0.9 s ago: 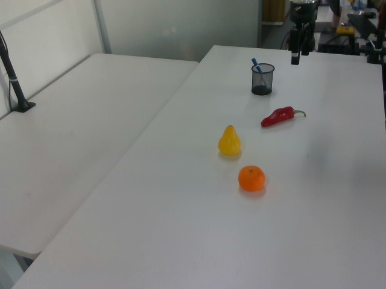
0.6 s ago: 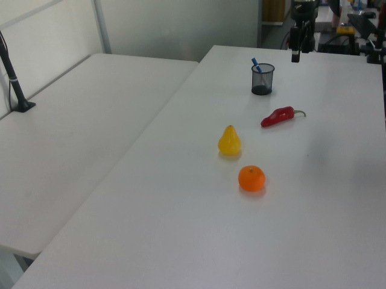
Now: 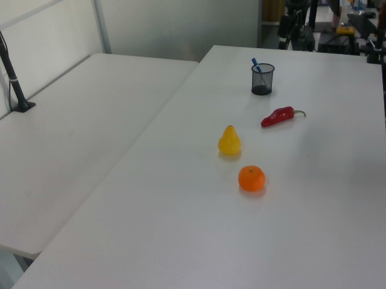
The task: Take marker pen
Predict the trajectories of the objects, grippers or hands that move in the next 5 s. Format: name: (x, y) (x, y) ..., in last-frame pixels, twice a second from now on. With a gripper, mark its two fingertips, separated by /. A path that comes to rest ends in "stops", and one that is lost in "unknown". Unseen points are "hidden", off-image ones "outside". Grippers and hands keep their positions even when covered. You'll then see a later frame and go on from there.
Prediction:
blue and white marker pen: (261, 74) (261, 74) (261, 74) (261, 74) (261, 74) (261, 74) (260, 69) (254, 33) (256, 49) (257, 97) (248, 121)
gripper: (294, 42)/(284, 50) (275, 34)/(261, 41) (270, 37)/(256, 45) (265, 47)/(252, 54) (261, 57)/(252, 62) (257, 64)/(255, 66) (255, 58)/(252, 60) (252, 18)/(249, 19) (251, 38)/(248, 38) (248, 89)/(246, 91) (237, 122)/(235, 123)

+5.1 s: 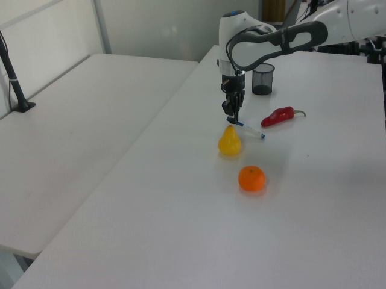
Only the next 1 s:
gripper: (235, 122)/(233, 124) (227, 124)/(222, 130) (239, 82)/(228, 92)

